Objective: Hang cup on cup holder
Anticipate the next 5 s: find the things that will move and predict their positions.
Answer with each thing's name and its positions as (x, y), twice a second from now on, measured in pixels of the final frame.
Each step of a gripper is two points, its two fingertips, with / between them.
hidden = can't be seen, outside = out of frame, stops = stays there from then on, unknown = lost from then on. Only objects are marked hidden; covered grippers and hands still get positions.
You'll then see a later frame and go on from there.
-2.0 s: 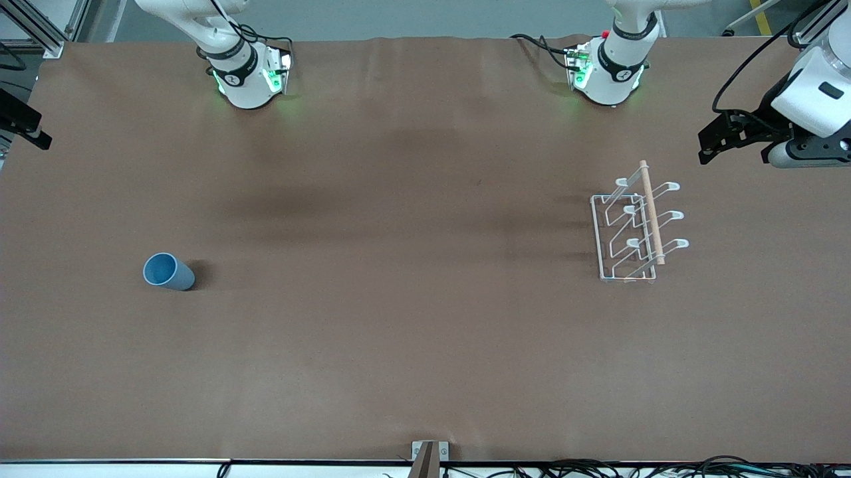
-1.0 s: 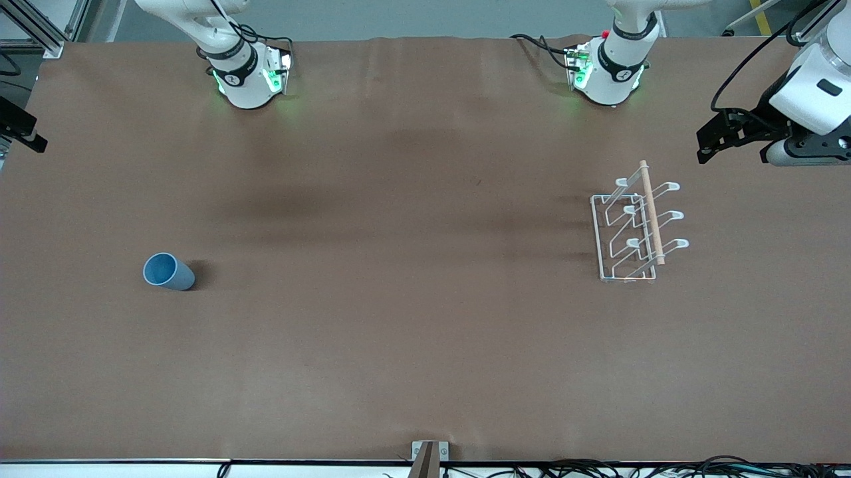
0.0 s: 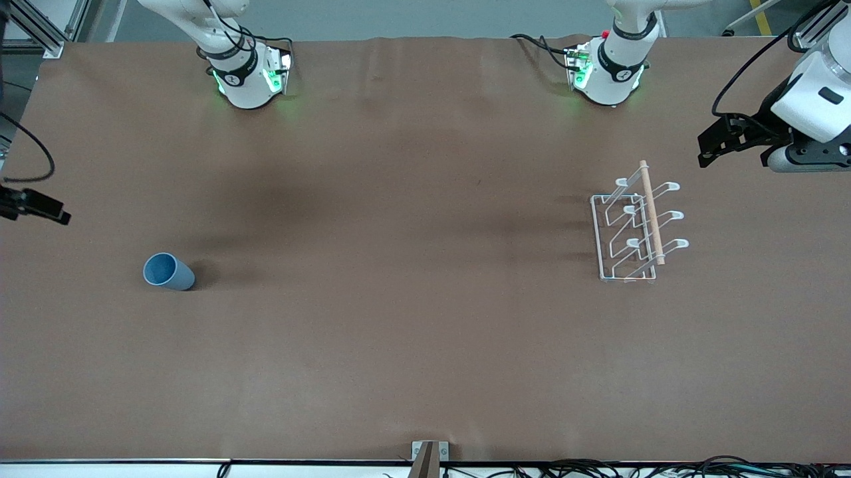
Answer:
blue cup: (169, 272) (169, 272) (169, 272) (169, 272) (166, 274) (160, 275) (191, 258) (282, 227) (364, 189) (392, 152) (396, 131)
robot's left gripper: (703, 163)/(760, 162) (702, 164)/(760, 162) (701, 164)/(759, 163) (700, 163)/(757, 163) (699, 163)/(757, 163) (698, 161)/(755, 160) (694, 162)/(750, 161) (639, 153)/(693, 161) (526, 120)/(574, 145) (464, 108)/(500, 148) (415, 93)/(442, 136)
robot's right gripper: (17, 214)/(64, 219) (70, 251)/(109, 256) (116, 258)/(152, 261) (133, 265)/(166, 268) (146, 270)/(160, 271) (141, 276)/(143, 276) (165, 257)/(167, 257) (279, 231)/(281, 230) (354, 197)/(356, 197) (381, 159)/(382, 158) (384, 136)/(385, 135)

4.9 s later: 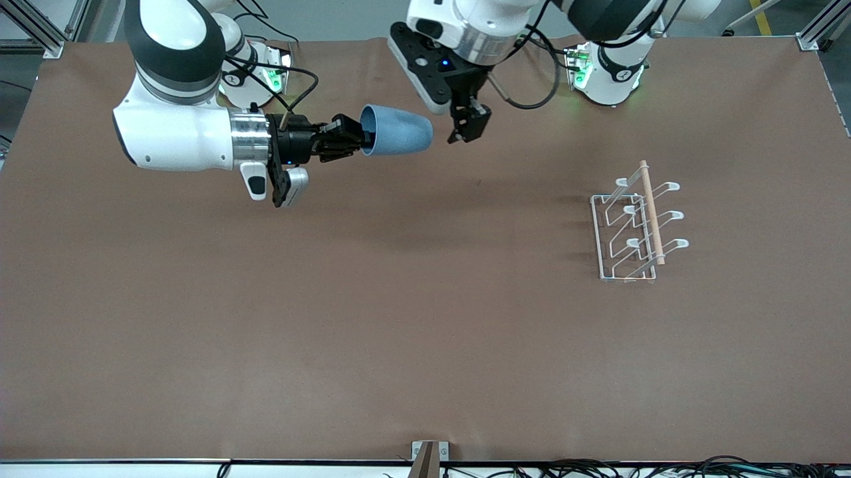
blue cup: (396, 131) (396, 129) (394, 128) (387, 127) (384, 129) (383, 131) (397, 137) (470, 167) (566, 195) (615, 212) (638, 232)
robot's left gripper: (424, 98)/(452, 140) (404, 86)/(425, 132) (397, 85)/(415, 132) (392, 98)/(404, 145) (386, 110)/(397, 156) (383, 120)/(393, 159) (389, 124)/(398, 159) (474, 156)/(486, 190) (573, 173)/(584, 206) (647, 201)/(651, 236) (660, 222)/(659, 255)
robot's right gripper: (384, 140)/(385, 139) (384, 138)/(385, 136) (383, 138)/(385, 136) (384, 137)/(385, 135) (386, 135)/(387, 133) (384, 137)/(387, 133) (375, 144)/(387, 123) (324, 178)/(343, 157) (191, 209)/(222, 195) (26, 197)/(76, 185) outside/(38, 159)

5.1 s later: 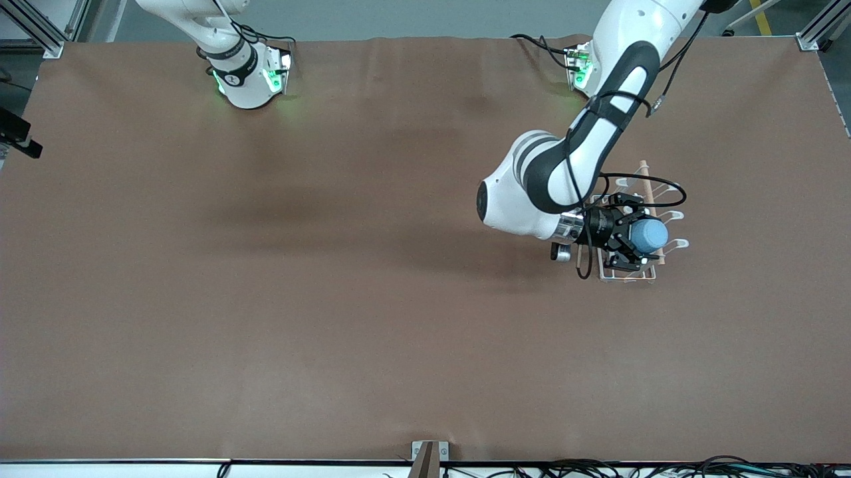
blue cup: (642, 236) (643, 233) (641, 234) (642, 236) (630, 244) (622, 248) (622, 248) hidden (622, 248) stops
robot's left gripper: (660, 223)/(659, 257) (662, 218)/(664, 250) (659, 221)/(663, 251) (662, 221)/(665, 251) (655, 219)/(661, 257) (641, 219)/(656, 256) (612, 229)/(642, 260) (606, 238)/(655, 255) (645, 211)/(706, 222) (692, 207)/(754, 213) (703, 179)/(765, 182)
robot's right gripper: outside/(38, 153) outside/(50, 150) outside/(54, 151) stops

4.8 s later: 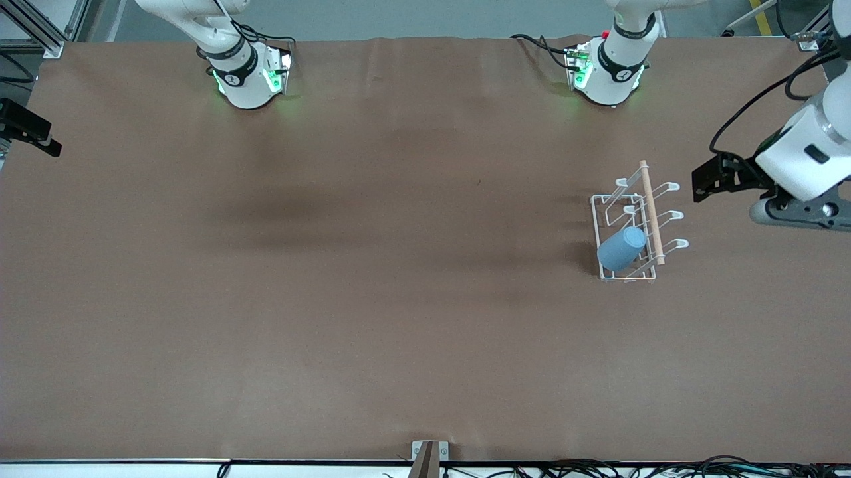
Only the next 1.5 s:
robot's left gripper: (698, 196)/(760, 201) (702, 157)/(760, 159) (691, 141)/(749, 142) (701, 139)/(759, 139)

